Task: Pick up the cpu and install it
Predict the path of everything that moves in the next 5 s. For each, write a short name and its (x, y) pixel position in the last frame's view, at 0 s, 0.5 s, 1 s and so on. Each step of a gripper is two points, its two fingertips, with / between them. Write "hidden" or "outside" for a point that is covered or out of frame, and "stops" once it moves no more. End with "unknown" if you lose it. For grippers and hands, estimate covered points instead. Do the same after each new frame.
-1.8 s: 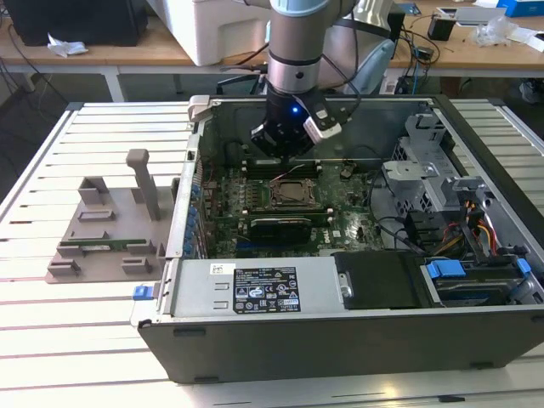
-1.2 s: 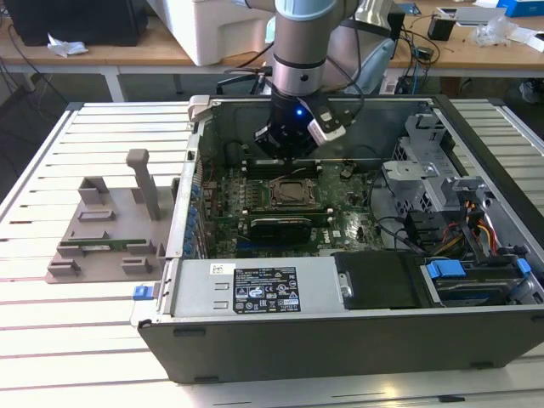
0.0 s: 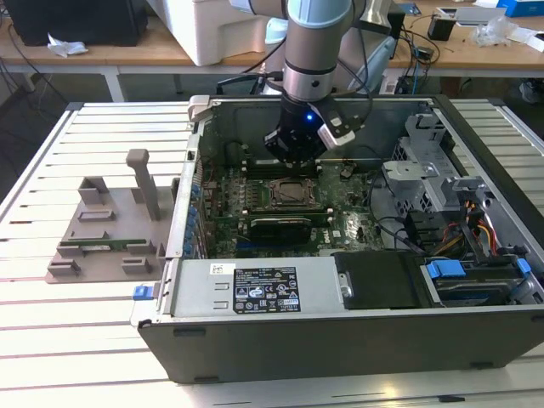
black robot gripper: (294, 174)/(298, 174) (296, 177)/(300, 177) (298, 180)/(302, 180) (298, 181)/(302, 181) (298, 182)/(303, 182) (299, 182)/(303, 182) (299, 183)/(304, 183) (300, 185)/(305, 185) (301, 186)/(305, 186) (302, 183)/(306, 183) (303, 174)/(307, 174)

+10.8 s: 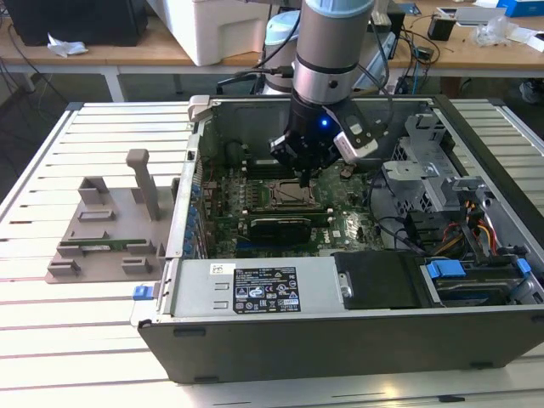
metal CPU socket hooked lever: (291, 196) (291, 196) (291, 197) (291, 197) (290, 200) (289, 202) (288, 204) stops
black robot gripper: (303, 187)/(307, 187) (302, 192)/(306, 192) (299, 197)/(303, 197) (293, 200)/(298, 200) (287, 202)/(292, 202) (281, 205)/(286, 205) (275, 208)/(280, 208) (269, 211)/(274, 211) (265, 211)/(269, 211) stops

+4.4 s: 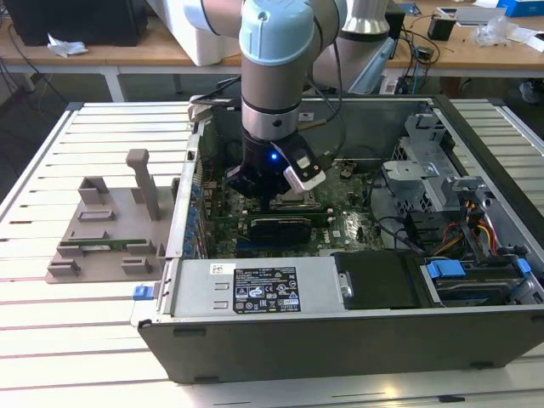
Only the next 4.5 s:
black robot gripper: (263, 210)/(267, 210) (263, 209)/(267, 209) (263, 208)/(267, 208) (263, 208)/(267, 208) (270, 200)/(274, 200) (285, 198)/(289, 198) (290, 194)/(294, 194) (291, 183)/(295, 183) (292, 175)/(296, 175) (292, 171)/(297, 171)

